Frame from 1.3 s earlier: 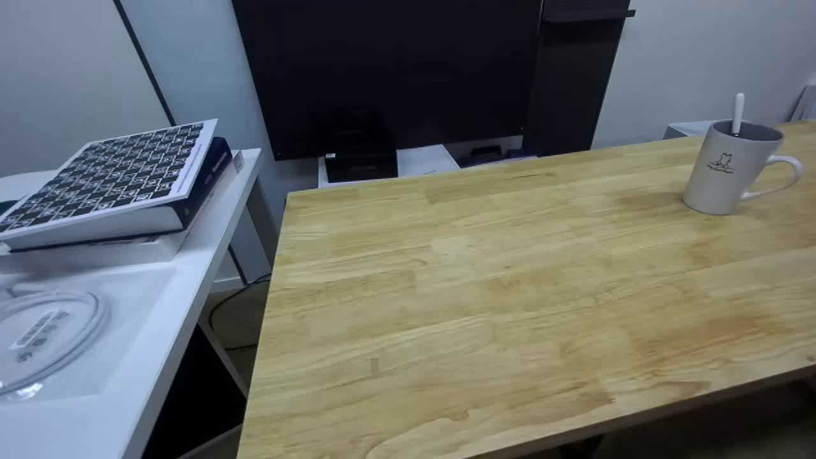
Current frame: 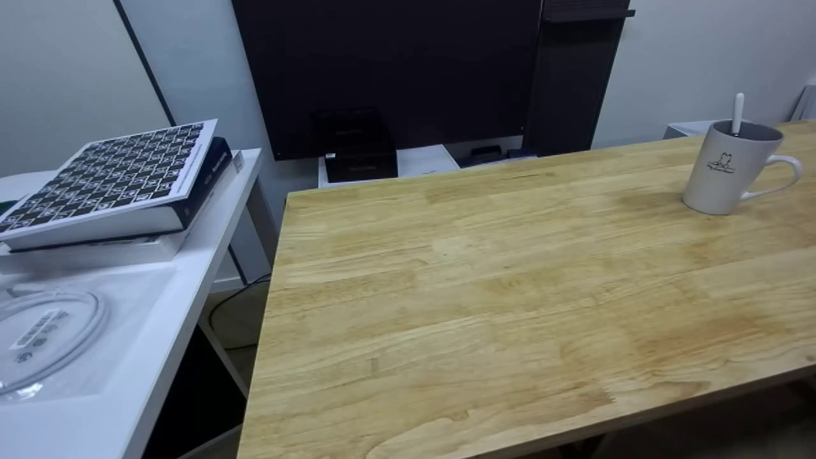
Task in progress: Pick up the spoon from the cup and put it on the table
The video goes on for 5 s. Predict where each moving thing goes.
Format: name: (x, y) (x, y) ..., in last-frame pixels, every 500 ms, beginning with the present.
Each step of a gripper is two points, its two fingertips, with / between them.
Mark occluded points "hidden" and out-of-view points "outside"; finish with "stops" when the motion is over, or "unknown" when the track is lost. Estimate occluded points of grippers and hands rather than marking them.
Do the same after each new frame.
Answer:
white-handled spoon: (733, 150) (733, 150) (733, 150) (733, 150) (733, 150) (733, 150) (733, 150) (734, 150) (734, 135) (720, 114) (691, 105)
gripper: outside outside outside (808, 43)/(746, 39) (788, 67)/(729, 62) (774, 92)/(717, 87) (766, 101)/(717, 97) (747, 105)/(727, 104) (749, 99)/(739, 99) (739, 22)/(729, 22) outside

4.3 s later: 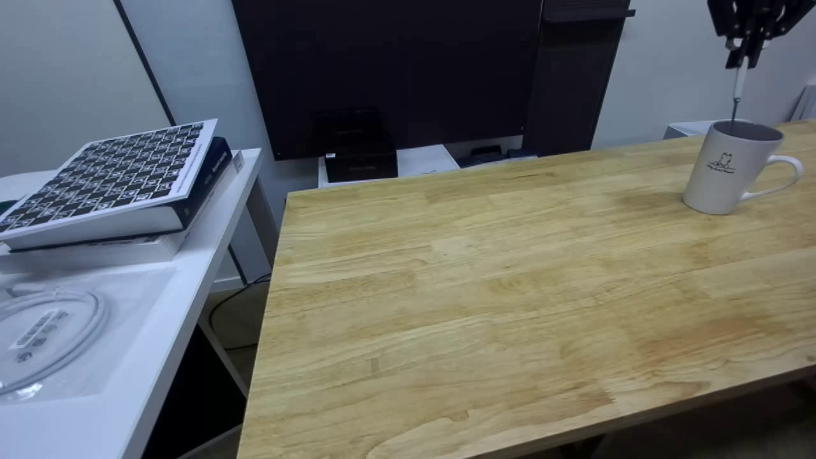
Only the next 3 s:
white-handled spoon: (733, 119) (704, 109) (676, 100) (654, 109) (661, 174) (652, 200) (624, 216)
gripper: (744, 69)/(734, 68) outside outside (658, 59)/(651, 57) (662, 126)/(654, 125) (668, 140)/(656, 138) (668, 123)/(633, 118)

